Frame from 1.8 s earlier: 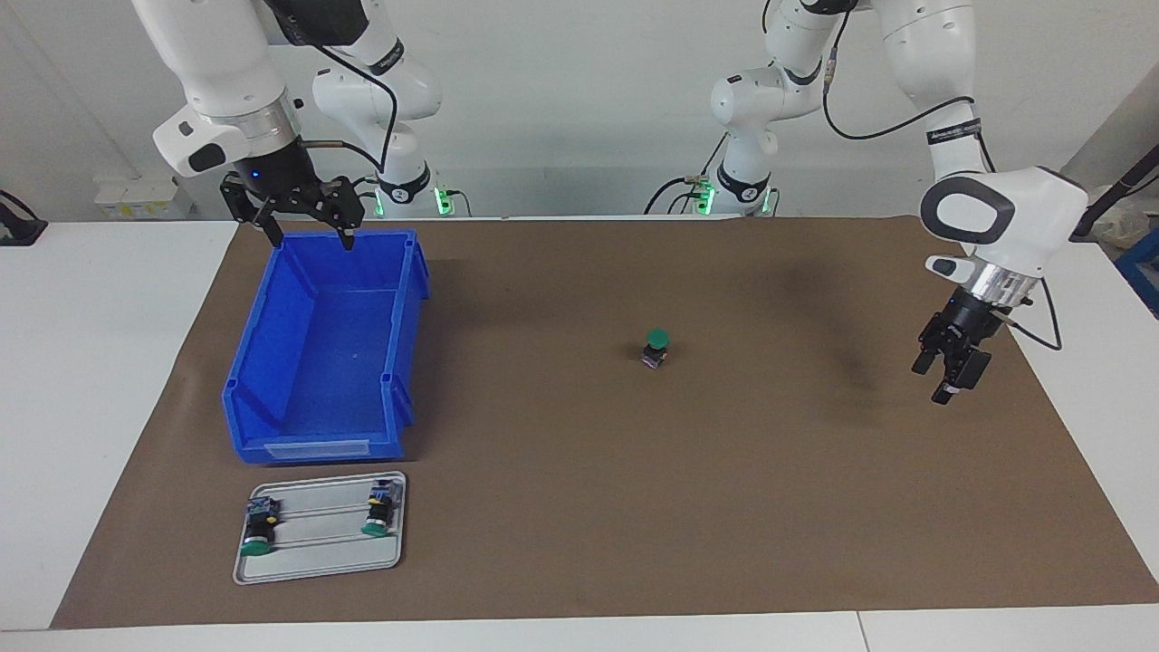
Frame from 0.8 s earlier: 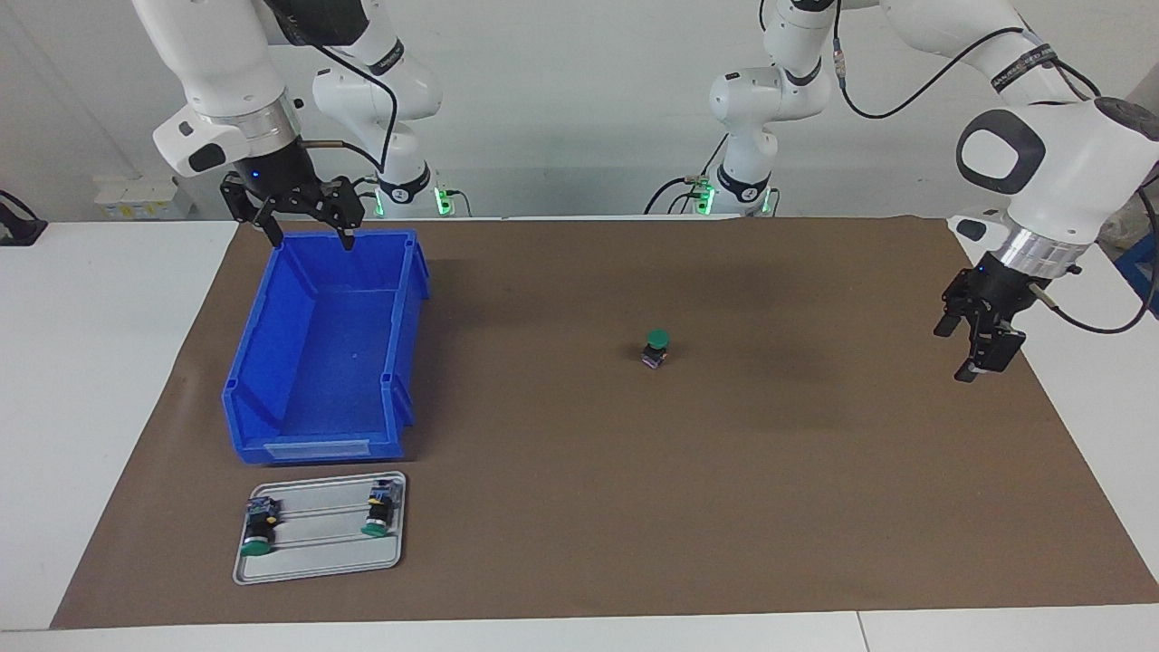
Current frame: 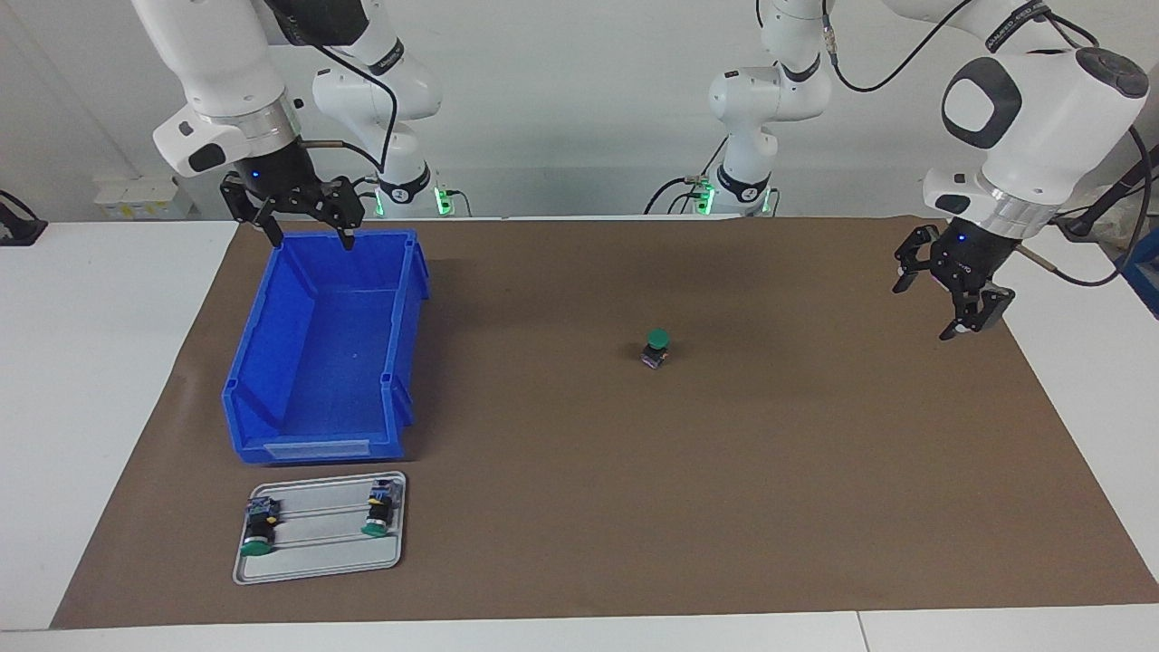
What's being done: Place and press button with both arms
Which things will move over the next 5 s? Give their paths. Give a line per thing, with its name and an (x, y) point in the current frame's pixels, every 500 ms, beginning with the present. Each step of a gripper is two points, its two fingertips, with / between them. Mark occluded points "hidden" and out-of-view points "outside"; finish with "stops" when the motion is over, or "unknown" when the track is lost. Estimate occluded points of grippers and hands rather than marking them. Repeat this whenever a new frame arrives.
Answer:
robot's left gripper: (904, 292)/(949, 335) (904, 287)/(964, 320) (898, 280)/(964, 298) (894, 276)/(961, 287) (892, 275)/(957, 284) (846, 287)/(863, 288) (776, 286)/(776, 286) (710, 293)/(711, 293) (681, 314)/(681, 314) (675, 327)/(675, 327) (666, 341)/(666, 341)

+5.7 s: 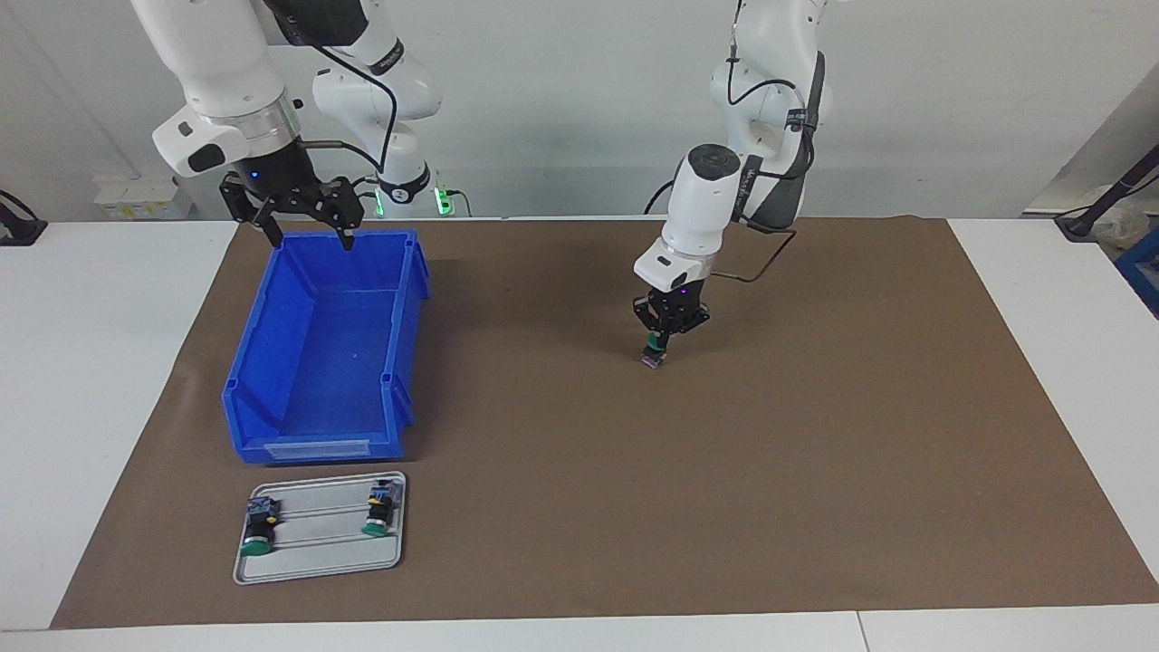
robot's left gripper: (660, 345)/(661, 345) (661, 342)/(662, 342) (706, 327)/(707, 327) (825, 319)/(826, 319) (869, 271)/(870, 271) (863, 260)/(901, 263) (865, 256)/(925, 259) (891, 256)/(949, 256) (877, 257)/(937, 260) (869, 262)/(928, 265) (875, 273)/(936, 274)
robot's right gripper: (281, 241)/(347, 245) (283, 241)/(349, 244) (289, 240)/(354, 244) (358, 247)/(420, 253) (476, 280)/(530, 294) (571, 305)/(619, 324) (623, 324)/(668, 343) (639, 333)/(682, 350) (636, 340)/(676, 356) (641, 343)/(665, 353) (632, 334)/(650, 341)

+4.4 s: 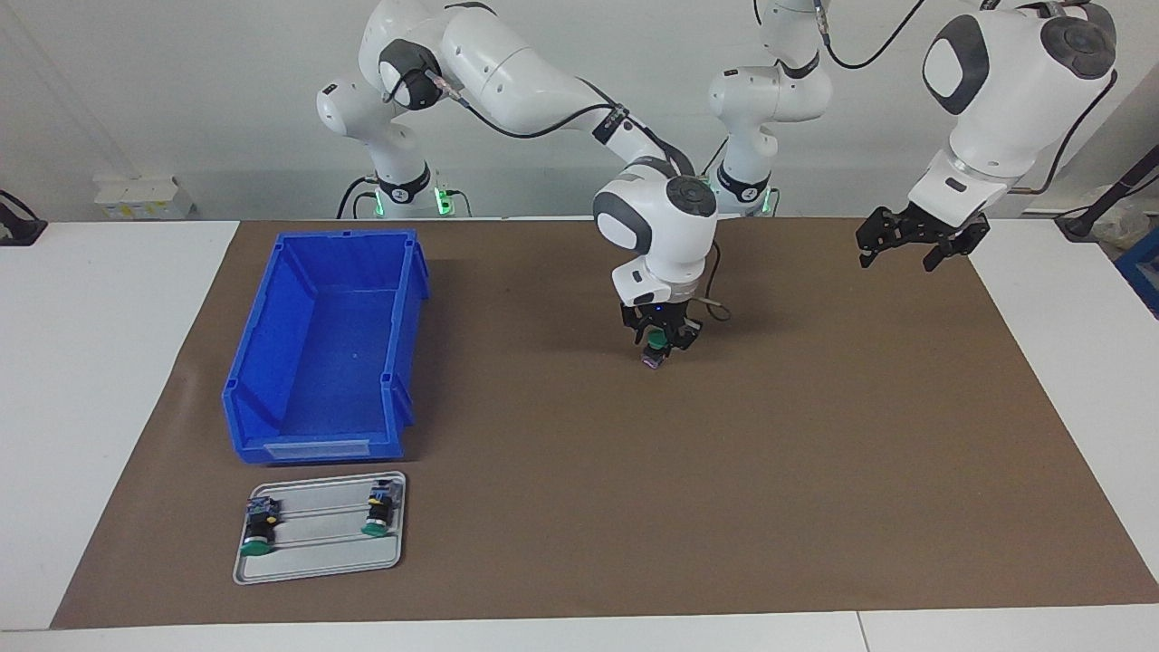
green push button: (656, 348) (650, 339) (540, 337) (409, 335) (328, 350) (331, 384) (330, 404) (330, 413) stops
robot's left gripper: (869, 262)/(928, 264) (874, 270)/(935, 272) (878, 278)/(938, 277) (877, 278)/(936, 276) (909, 276)/(965, 269) stops
robot's right gripper: (638, 342)/(667, 354) (641, 336)/(658, 343) (530, 333)/(549, 339) (397, 330)/(419, 332) (308, 344)/(330, 344) (321, 388)/(342, 386) (323, 408)/(344, 405) (318, 418)/(340, 415) (297, 408)/(349, 403) (295, 344)/(352, 347) (274, 270)/(339, 275)

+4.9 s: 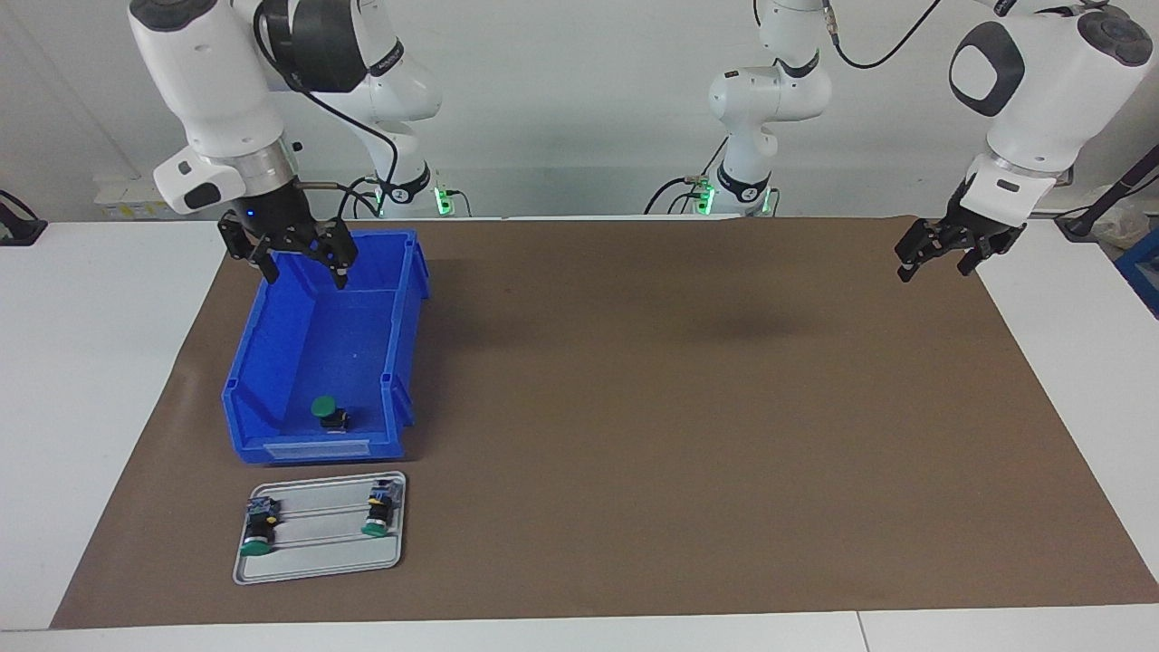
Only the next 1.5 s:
robot's right gripper: (277, 279)/(341, 284) (268, 237)/(334, 241) stops

